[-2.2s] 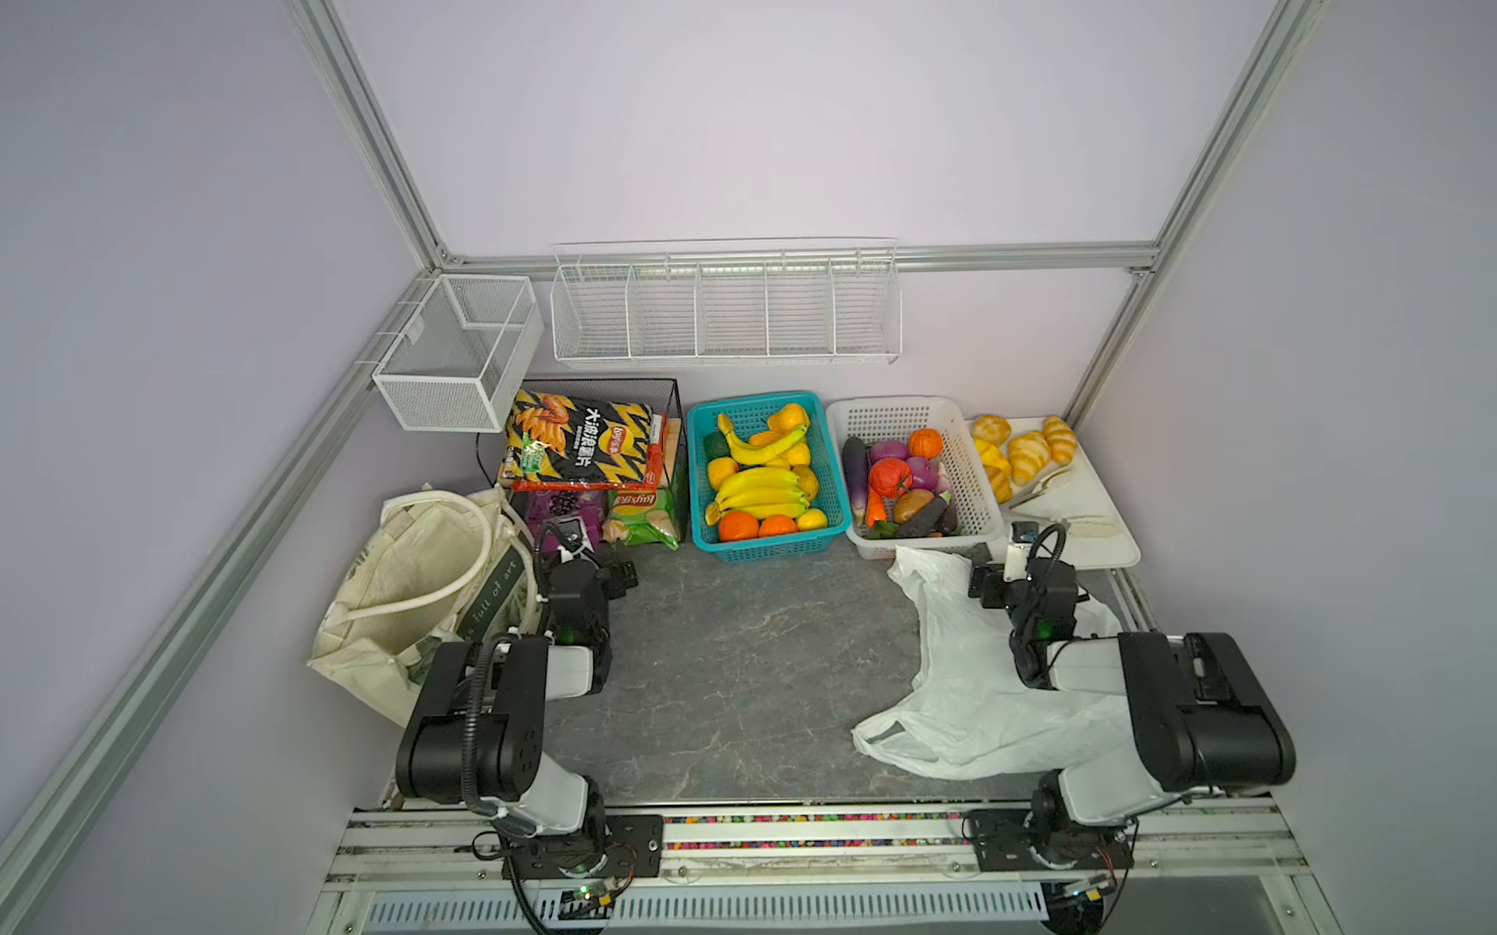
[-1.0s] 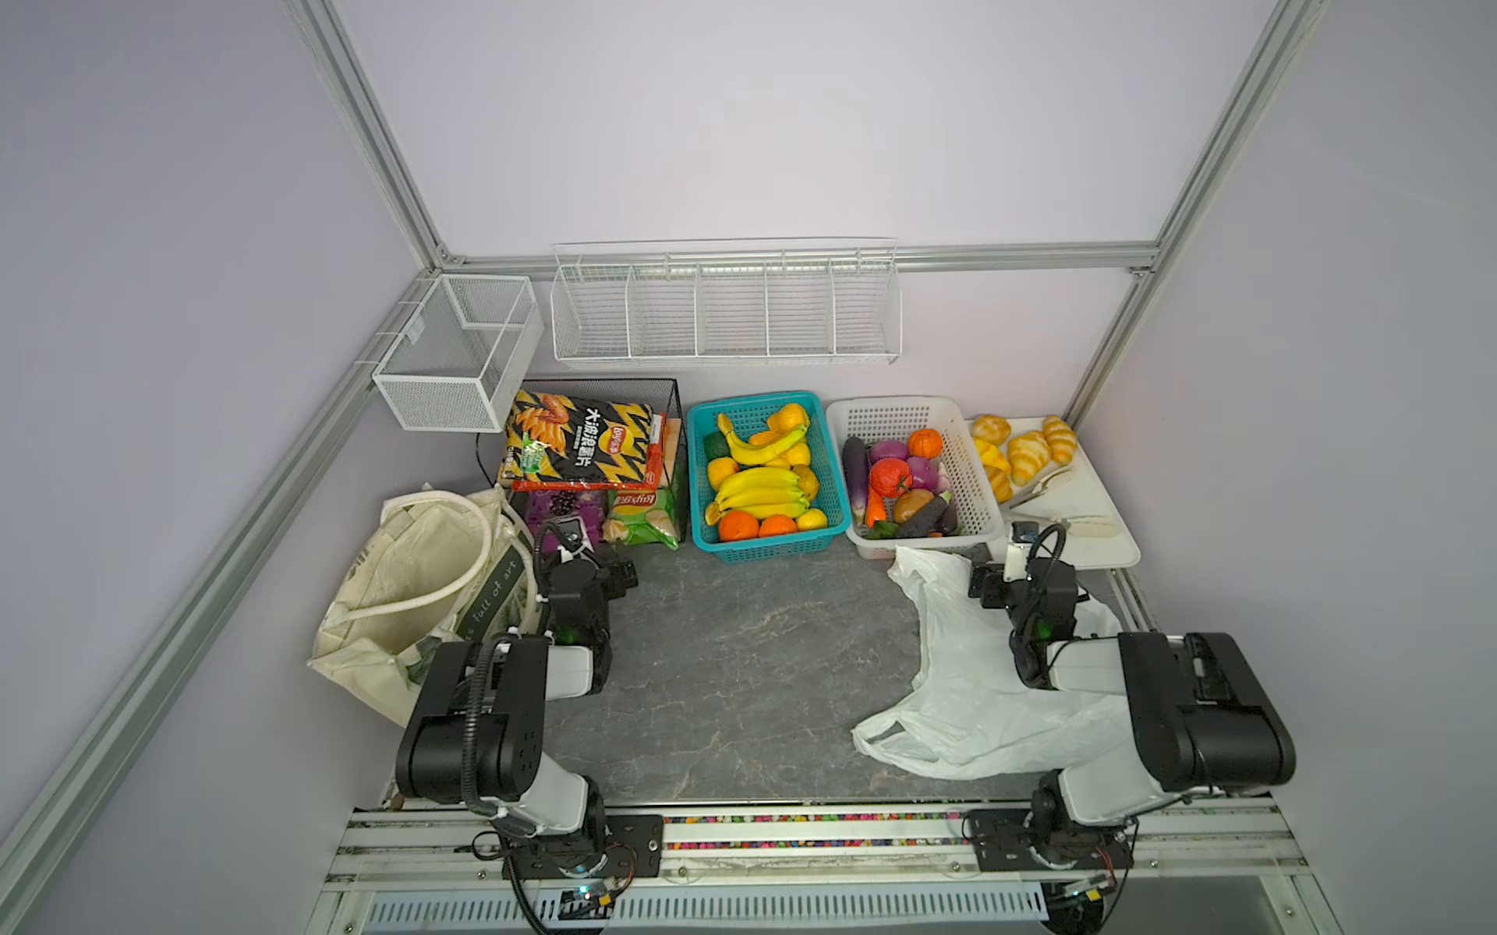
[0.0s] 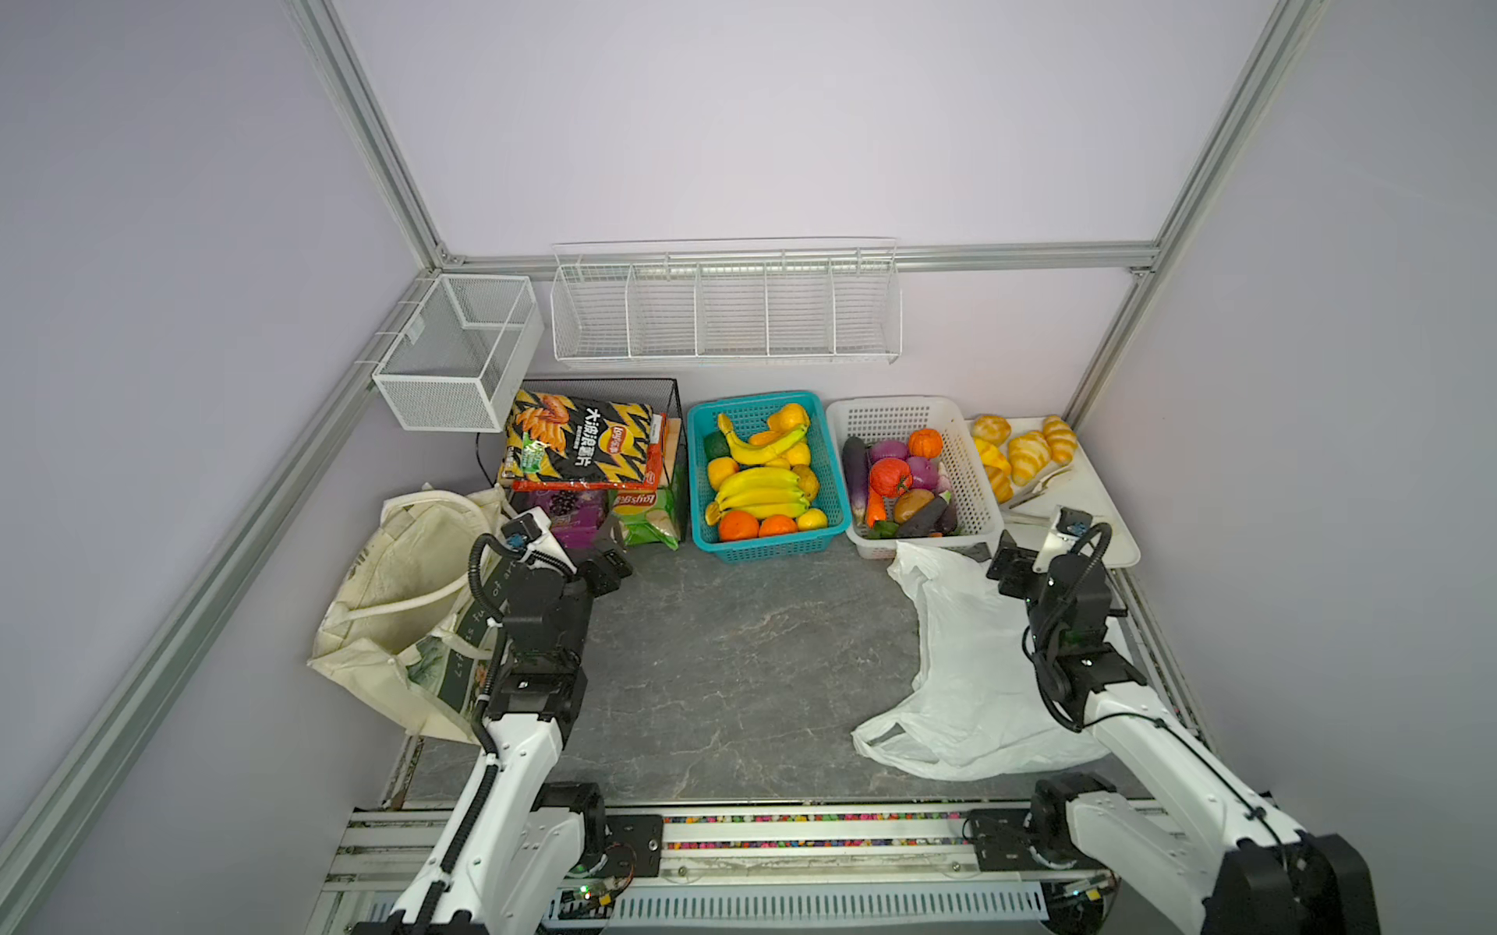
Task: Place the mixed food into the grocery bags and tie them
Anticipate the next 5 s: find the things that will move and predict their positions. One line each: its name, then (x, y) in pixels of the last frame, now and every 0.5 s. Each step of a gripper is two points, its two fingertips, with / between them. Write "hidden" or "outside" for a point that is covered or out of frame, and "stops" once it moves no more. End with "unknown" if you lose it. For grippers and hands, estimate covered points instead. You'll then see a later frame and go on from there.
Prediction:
cream canvas tote bag: (428, 610) (428, 610) (428, 610) (432, 610) (438, 610) (522, 608) (612, 616) (703, 621) (782, 613) (807, 622) (809, 622)
robot's left gripper: (563, 540)/(614, 520) (677, 526)/(730, 525) (545, 499)/(613, 484) (451, 556)/(517, 532) (474, 563)/(504, 555) (531, 562)/(537, 560) (658, 582)/(664, 583) (700, 580)/(706, 582) (822, 577)/(827, 579) (852, 572)/(862, 576) (866, 571)/(872, 573)
robot's right gripper: (1004, 533)/(1060, 546) (928, 552)/(986, 550) (826, 582)/(871, 555) (816, 599)/(856, 571) (819, 594)/(859, 567) (827, 595)/(868, 568) (854, 562)/(900, 541) (872, 546)/(921, 528) (897, 539)/(950, 524) (884, 534)/(935, 514) (880, 549)/(930, 534)

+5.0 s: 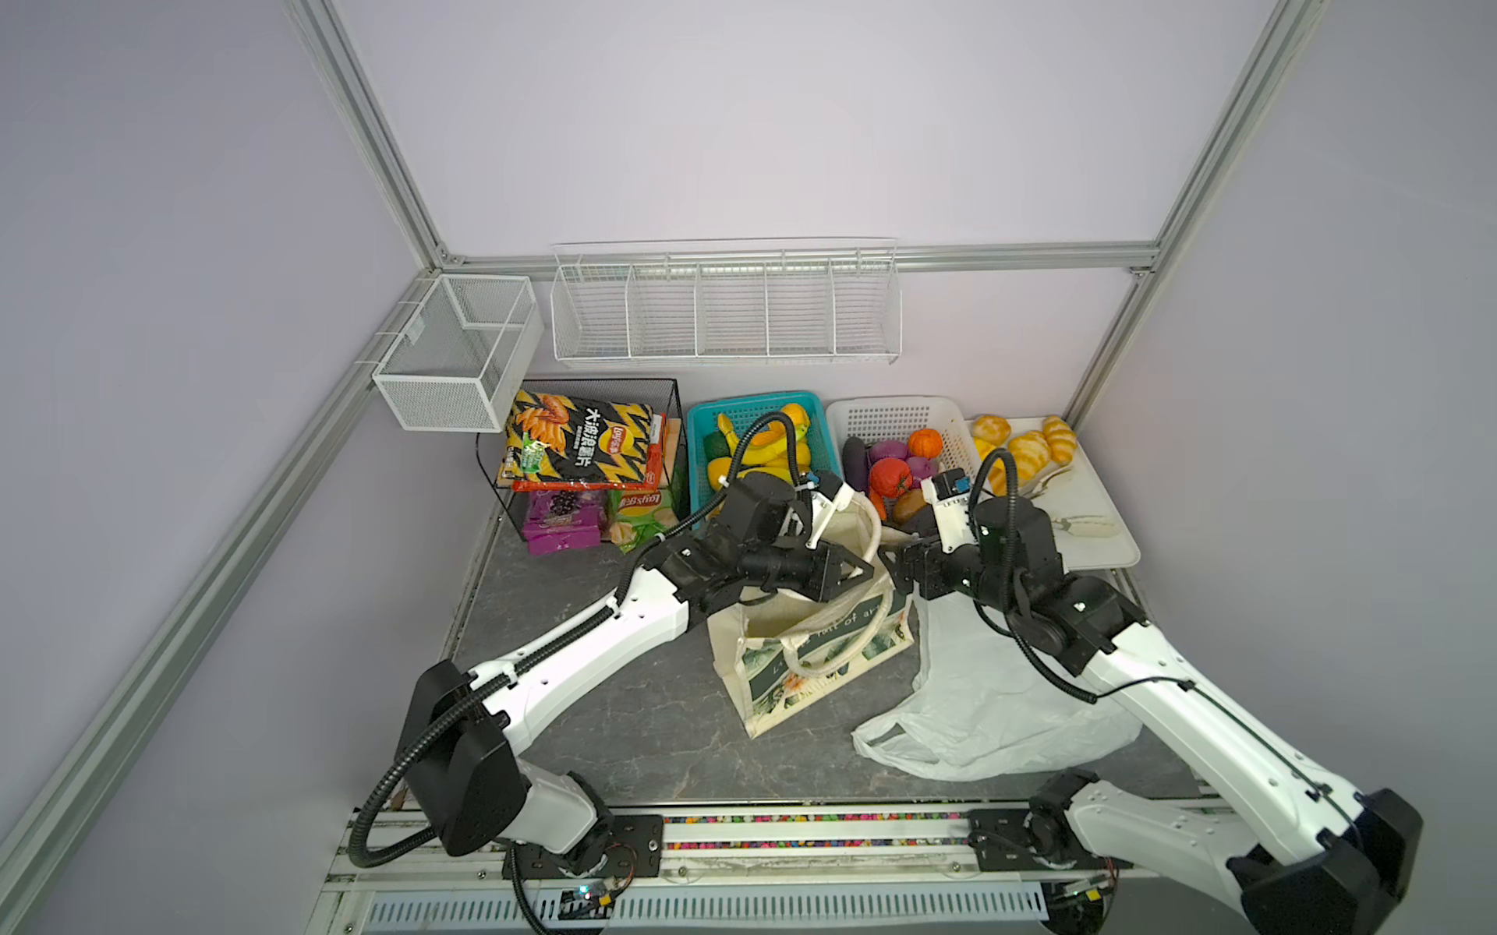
cream canvas tote bag: (809, 622) (805, 610) (807, 608) (815, 617) (826, 629) (815, 624) (808, 622) (818, 624) (843, 626) (837, 626) (830, 626)
white plastic bag: (1006, 676) (1006, 676) (1006, 676) (1006, 676) (1006, 676) (1006, 676) (1006, 676) (1011, 677) (1046, 683) (1060, 685) (1060, 685)
robot's left gripper: (866, 571)/(872, 573) (828, 527)/(832, 528) (752, 484)/(755, 483) (689, 507)/(697, 502) (658, 535)/(698, 527) (747, 535)/(776, 537) (762, 540)/(765, 540) (759, 545)/(761, 545) (732, 569)/(754, 576) (642, 537)/(680, 533) (588, 533)/(637, 521)
robot's right gripper: (880, 549)/(930, 534) (896, 549)/(938, 536) (915, 551)/(946, 542) (926, 550)/(951, 543) (906, 552)/(927, 545) (857, 525)/(874, 519) (880, 552)/(931, 536) (858, 583)/(881, 581) (882, 560)/(884, 559) (845, 556)/(847, 555) (850, 550)/(851, 550)

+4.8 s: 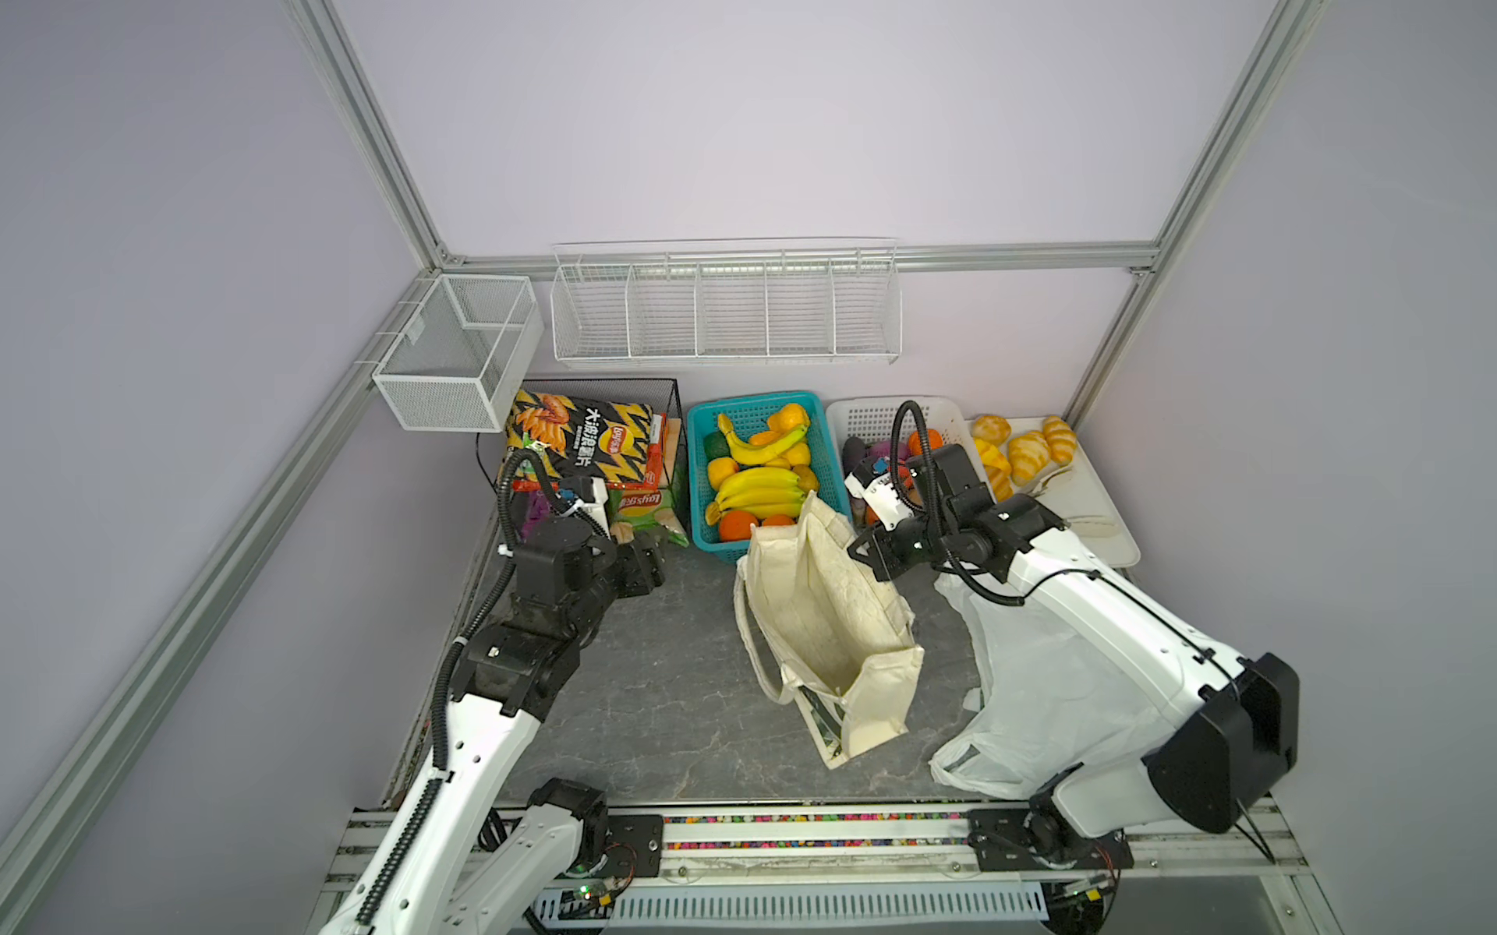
green chip bag: (648, 507) (648, 507) (648, 507) (648, 507) (647, 507) (646, 505) (648, 514) (643, 535) (676, 498) (800, 510) (822, 521)
purple snack bag: (564, 514) hidden (564, 514) (564, 514) (562, 514) (559, 514) (548, 525) (547, 545) hidden (547, 552) (547, 552)
robot's left gripper: (615, 539)/(663, 531) (554, 498)/(604, 480) (538, 524)/(574, 497) (589, 551)/(618, 530) (615, 558)/(641, 540) (626, 538)/(636, 531) (636, 539)/(638, 538) (638, 557)/(640, 556) (671, 520)/(673, 520) (797, 508)/(798, 509) (818, 545)/(819, 545)

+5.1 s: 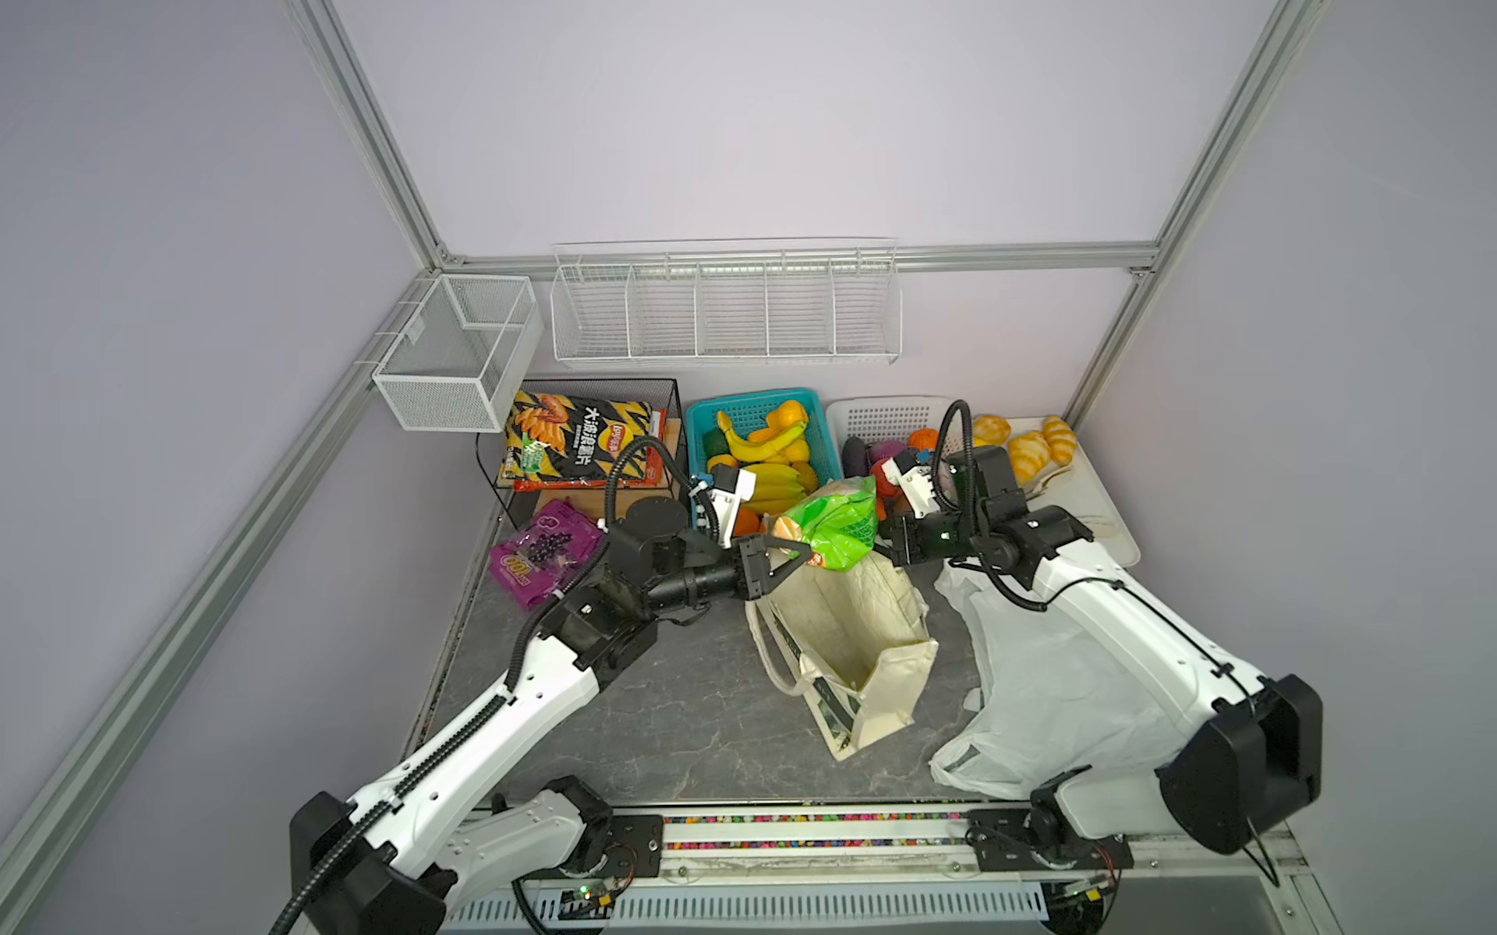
green chip bag: (828, 524) (815, 543) (827, 558) (843, 578) (844, 597) (844, 608) (852, 615) (860, 614) (847, 605) stops
robot's left gripper: (805, 550)/(807, 550) (791, 566)/(793, 566) (805, 589)/(807, 589) (804, 585)/(806, 587) (811, 580)/(830, 601) (806, 553)/(823, 568) (853, 602)/(865, 613) (832, 553)/(861, 575) (605, 518)/(652, 512) (526, 619)/(555, 580) (511, 614)/(535, 573)
robot's right gripper: (864, 540)/(866, 540) (871, 534)/(873, 533) (874, 522)/(875, 522) (869, 518)/(870, 518) (865, 518)/(867, 518) (872, 524)/(873, 524) (879, 517)/(880, 517) (893, 519)/(895, 519) (876, 530)/(877, 529) (868, 532)/(870, 532) (861, 535)/(862, 535)

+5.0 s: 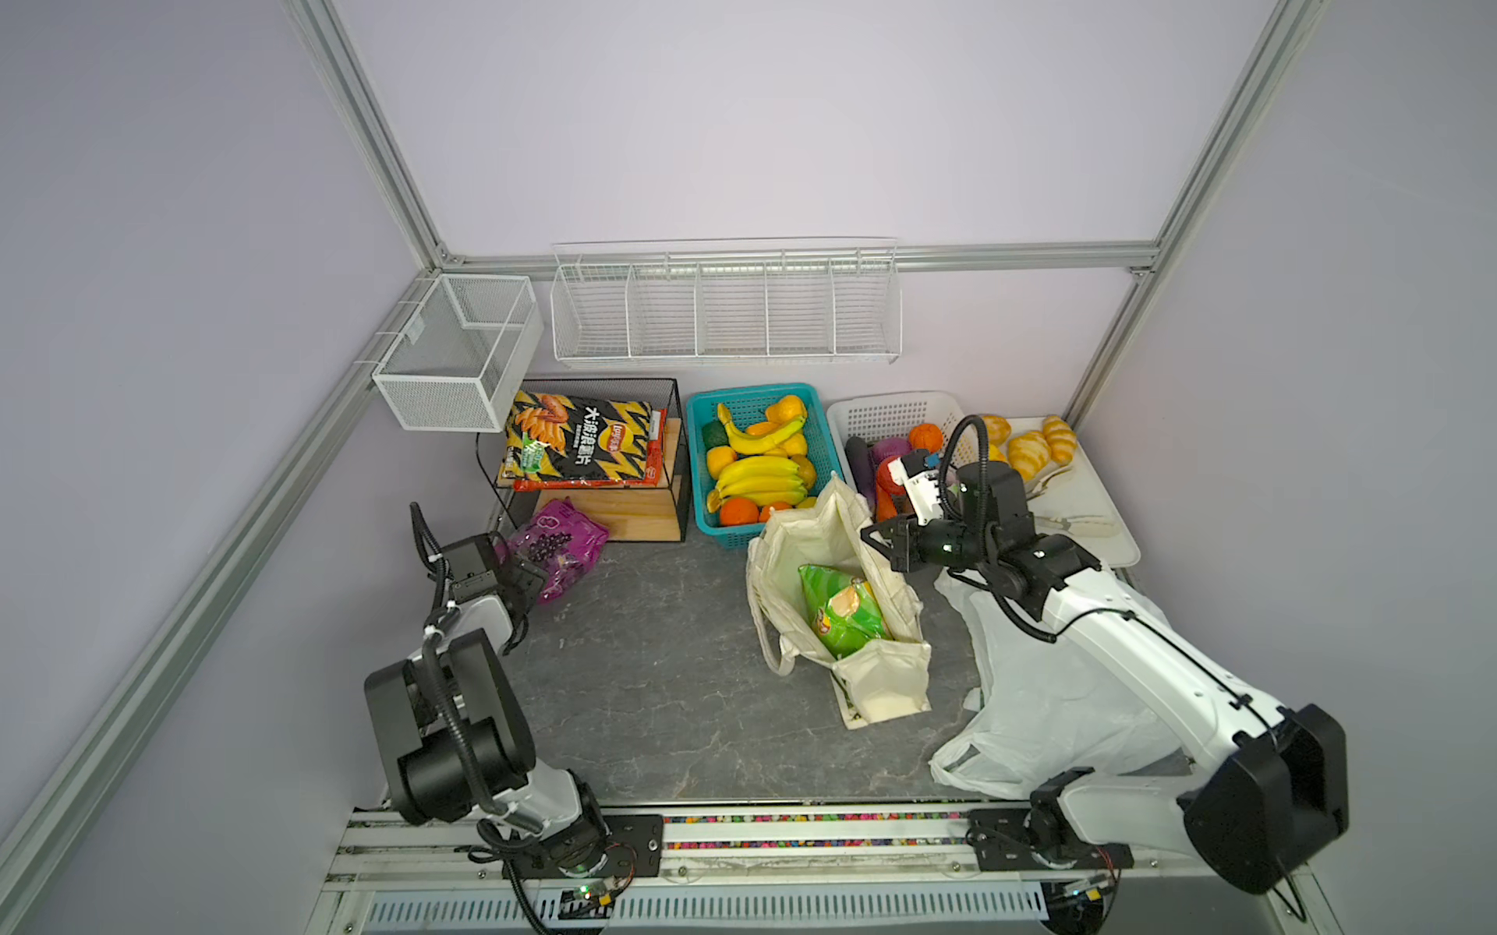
purple snack bag: (552, 549) (556, 548) (595, 543) (662, 535) (765, 547) (806, 566) stops
robot's left gripper: (509, 617)/(533, 575) (535, 577)/(538, 570) (552, 568)/(553, 566) (644, 530)/(646, 529) (776, 522)/(779, 523) (808, 536)/(811, 537) (829, 553)/(831, 555) (844, 558)/(851, 563) (814, 529)/(849, 553) (748, 566)/(783, 569) (790, 567)/(792, 567)

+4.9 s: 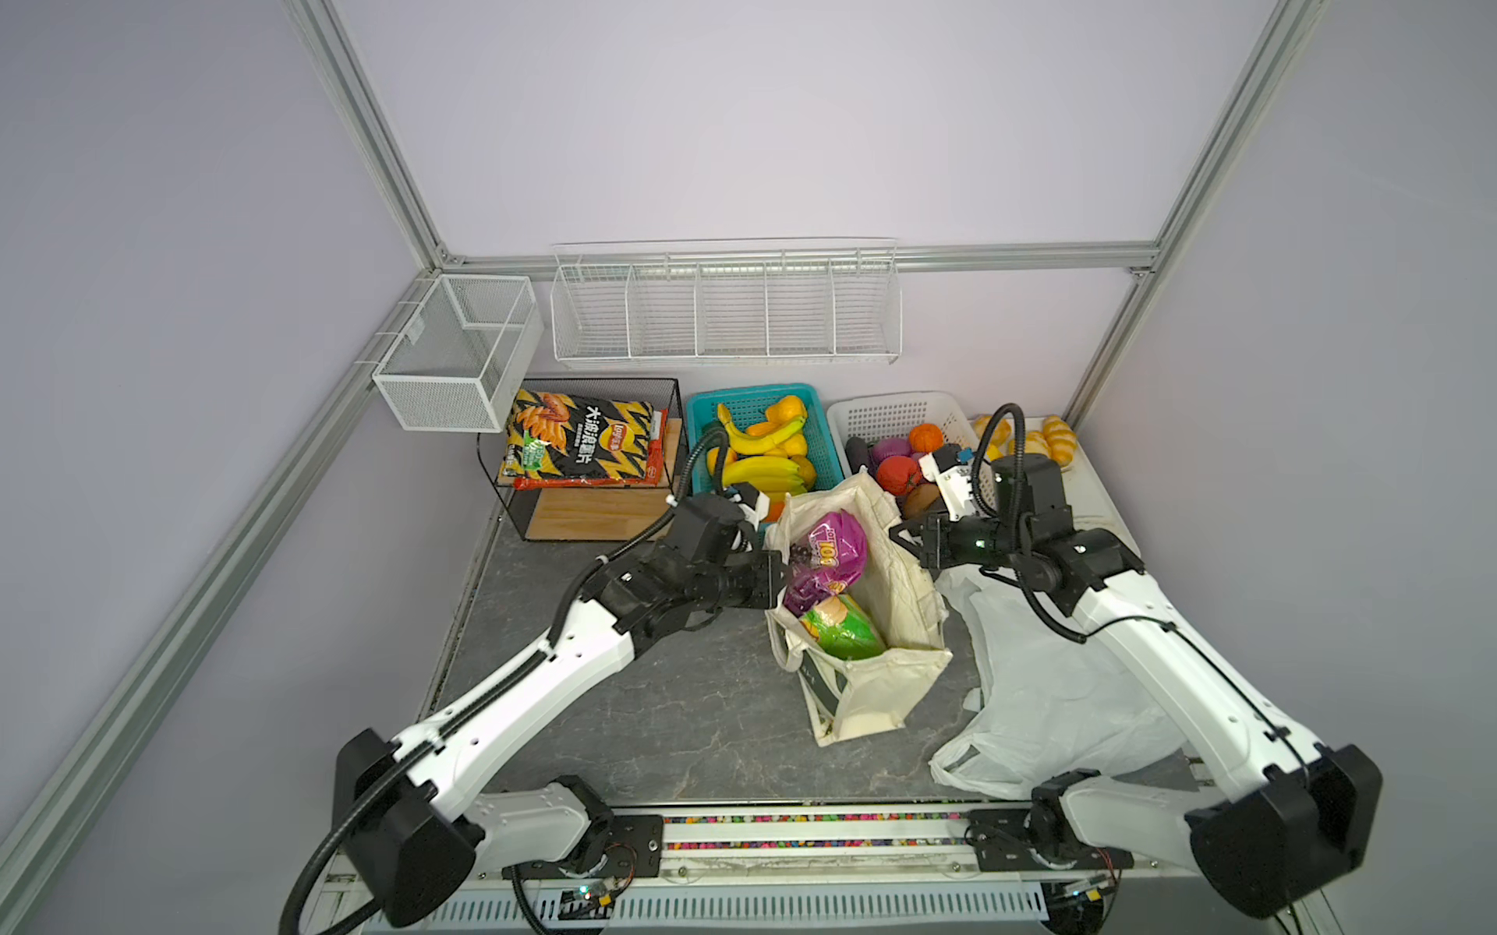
cream canvas tote bag: (858, 608) (799, 622) (727, 624) (707, 613) (693, 609) (679, 608) (653, 608) (634, 608) stops
green chip bag: (842, 626) (783, 643) (718, 643) (700, 621) (687, 616) (675, 617) (648, 615) (625, 617) stops
purple snack bag: (826, 561) (772, 572) (709, 577) (692, 563) (685, 558) (678, 556) (655, 554) (641, 556) (632, 566) (632, 566) hidden
robot's left gripper: (787, 573)/(790, 573) (743, 581)/(745, 581) (649, 580)/(652, 579) (624, 556)/(626, 554) (633, 556)/(635, 555) (618, 545)/(621, 544) (594, 536)/(597, 535) (559, 531)/(605, 517) (619, 460)/(672, 459) (704, 468)/(752, 476) (731, 490)/(776, 501)
robot's right gripper: (890, 533)/(892, 533) (864, 550)/(866, 550) (783, 558)/(784, 557) (750, 541)/(752, 540) (751, 540)/(753, 539) (730, 548)/(733, 547) (696, 555)/(700, 553) (712, 554)/(747, 530) (918, 546)/(972, 537) (948, 585)/(1006, 582) (969, 570)/(976, 570)

